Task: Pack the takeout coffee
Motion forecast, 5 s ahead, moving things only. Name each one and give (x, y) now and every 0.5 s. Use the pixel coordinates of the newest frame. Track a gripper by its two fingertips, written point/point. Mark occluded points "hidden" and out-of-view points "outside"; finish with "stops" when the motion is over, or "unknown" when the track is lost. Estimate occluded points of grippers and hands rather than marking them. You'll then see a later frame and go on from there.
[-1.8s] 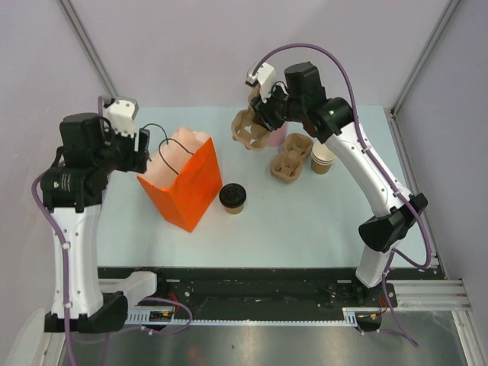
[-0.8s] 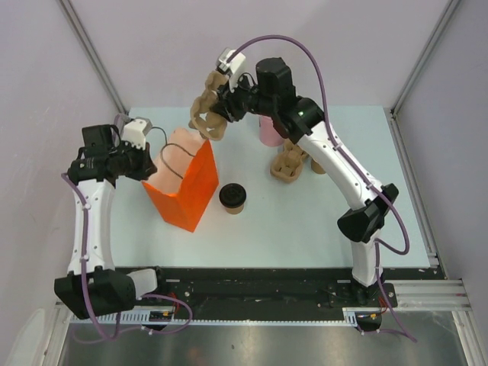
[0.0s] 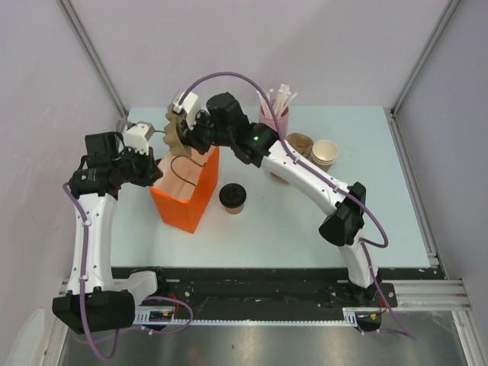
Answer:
orange paper bag: (185, 185) (185, 187) (184, 188) (184, 188) (184, 187) (184, 186) (185, 186) (184, 187) (185, 187) (187, 187) (192, 194)
brown pulp cup carrier: (178, 133) (180, 142) (179, 144) (178, 142) (178, 144) (179, 148) (179, 149) (179, 150) (181, 148) (176, 150) (176, 159)
robot's right gripper: (181, 141)/(181, 141) (186, 158)/(186, 158) (185, 161)/(185, 161) (183, 167)/(188, 154) (180, 165)/(188, 140) (180, 151)/(185, 126) (178, 151)/(180, 141) (175, 153)/(178, 141) (183, 149)/(189, 139) (177, 151)/(183, 141) (179, 157)/(185, 147)

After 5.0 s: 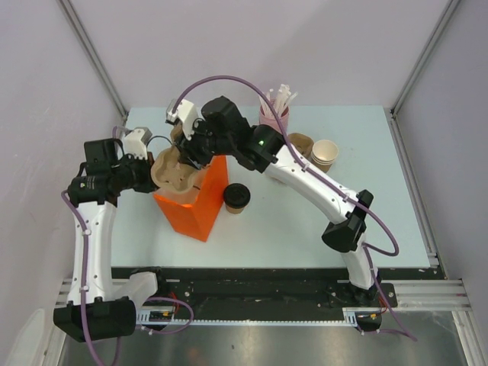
brown pulp cup carrier: (176, 160) (181, 174) (178, 179) (178, 181) (179, 185) (182, 191) (184, 195) (186, 197) (188, 201) (189, 204) (190, 205)
robot's left gripper: (167, 180)/(167, 180) (166, 180)/(166, 180) (162, 179)/(162, 179) (164, 178)/(164, 178) (162, 178)/(162, 178) (163, 179)/(163, 179) (160, 181)/(160, 181) (153, 180)/(153, 180) (157, 178)/(157, 178) stops
robot's right gripper: (180, 159)/(185, 149) (185, 176)/(189, 166) (185, 179)/(189, 170) (183, 180)/(189, 171) (189, 190)/(194, 183) (191, 199)/(196, 190) (188, 202)/(193, 194) (195, 206)/(198, 197) (195, 206)/(198, 197) (204, 213)/(208, 204) (205, 216)/(208, 207)

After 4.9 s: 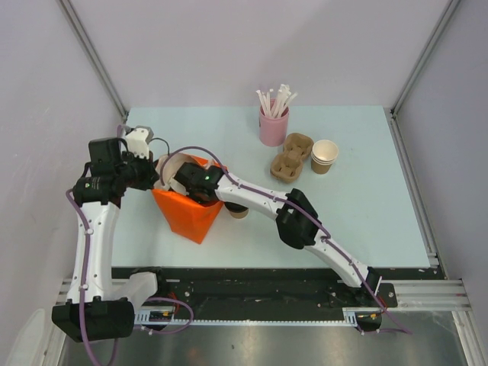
orange paper bag: (188, 197) (190, 197) (191, 201) (192, 201) (191, 199) (191, 198) (191, 198) (196, 193) (190, 191) stops
coffee cup with black lid: (237, 204) (238, 204) (251, 210) stops
robot's right gripper: (205, 215)/(208, 207) (197, 223)/(206, 203) (178, 206)/(189, 183) (172, 198)/(183, 175) (164, 182)/(176, 158) (175, 164)/(188, 143) (188, 168)/(188, 168) (211, 158)/(211, 158) (207, 160)/(207, 156) (210, 171)/(216, 152) (252, 194)/(271, 182)

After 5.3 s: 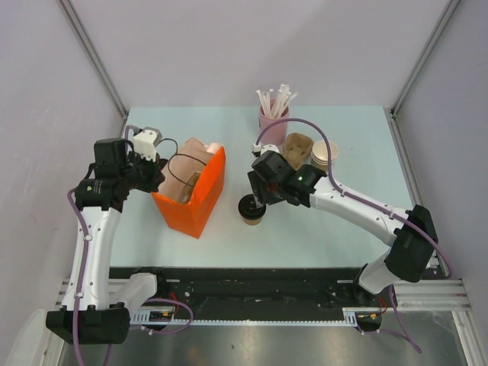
orange paper bag: (190, 188) (192, 188) (192, 188) (193, 189) (202, 193) (207, 197) stops
coffee cup with black lid: (252, 210) (252, 210) (253, 210) (257, 210) (261, 208) (263, 204) (268, 198) (274, 192) (272, 168) (270, 141) (269, 132)
robot's left gripper: (164, 177)/(164, 177) (166, 178)/(166, 178) (167, 180)/(167, 180) (173, 181)/(173, 181) (181, 184)/(181, 184) (183, 186)/(185, 186) (178, 185)/(191, 187) (175, 187)/(192, 196) (177, 176)/(193, 189) (146, 155)/(166, 162) (153, 173)/(172, 179)
robot's right gripper: (257, 199)/(273, 194) (261, 202)/(268, 201) (260, 204)/(262, 203) (267, 201)/(267, 201) (270, 198)/(270, 198) (272, 196)/(272, 196) (282, 186)/(282, 186) (283, 184)/(283, 184) (287, 164)/(287, 164) (286, 130)/(286, 130) (287, 125)/(287, 125)

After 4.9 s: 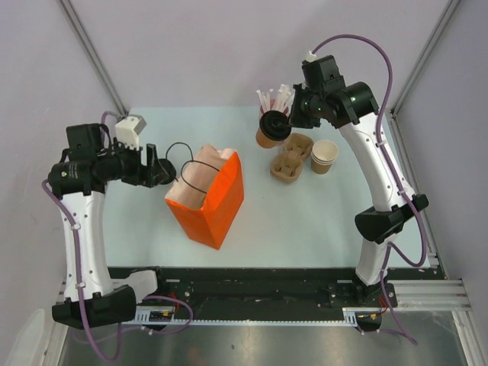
orange paper bag: (207, 197) (207, 197) (211, 198) (220, 202) (222, 209) (224, 212) (225, 214) (224, 217) (222, 217) (218, 209) (217, 207)
brown pulp cup carrier: hidden hidden hidden (214, 207) (217, 212) (218, 215) (220, 217) (220, 219) (219, 218) (217, 213) (217, 213)
coffee cup with black lid: (273, 129) (251, 134) (240, 135) (245, 145) (249, 157) (249, 172) (244, 194) (236, 206) (230, 207) (228, 196) (224, 197)
robot's left gripper: (148, 170)/(168, 175) (166, 182)/(181, 189) (190, 188)/(190, 188) (192, 190)/(192, 190) (196, 192)/(196, 192) (200, 192)/(200, 192) (204, 195)/(204, 195) (206, 197)/(206, 197) (208, 198)/(208, 198) (210, 190)/(210, 190) (206, 182)/(206, 182)
robot's right gripper: (288, 124)/(288, 124) (270, 126)/(270, 126) (249, 127)/(249, 127) (262, 137)/(262, 137) (267, 147)/(267, 147) (264, 161)/(264, 161) (259, 185)/(259, 185) (246, 209)/(246, 209) (239, 194)/(239, 194) (238, 187)/(238, 187) (234, 186)/(234, 186)

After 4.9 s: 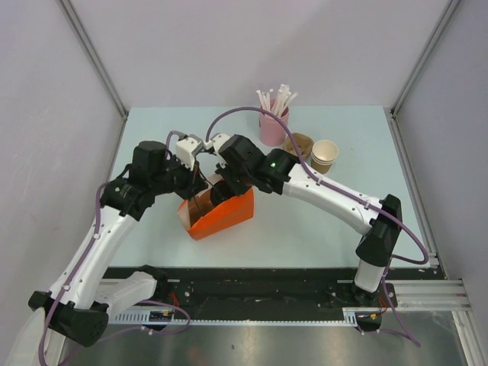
orange paper bag: (217, 207) (217, 204) (216, 203) (216, 204) (217, 204) (218, 203) (221, 204) (225, 206) stops
coffee cup with black lid: (223, 197) (224, 198) (215, 193) (212, 195) (211, 197) (221, 205) (226, 209) (226, 204) (229, 198) stops
robot's left gripper: (208, 185)/(208, 185) (202, 176)/(202, 176) (200, 175)/(200, 175) (202, 177)/(202, 177) (200, 177)/(200, 177) (197, 175)/(197, 175) (196, 177)/(196, 177) (203, 190)/(203, 190) (208, 196)/(208, 196) (207, 197)/(207, 197) (204, 193)/(204, 193)
robot's right gripper: (233, 185)/(233, 185) (234, 188)/(234, 188) (223, 183)/(223, 183) (219, 180)/(219, 180) (219, 186)/(219, 186) (231, 195)/(231, 195) (237, 199)/(237, 199) (237, 194)/(237, 194) (242, 188)/(242, 188) (245, 188)/(245, 188) (245, 185)/(245, 185)

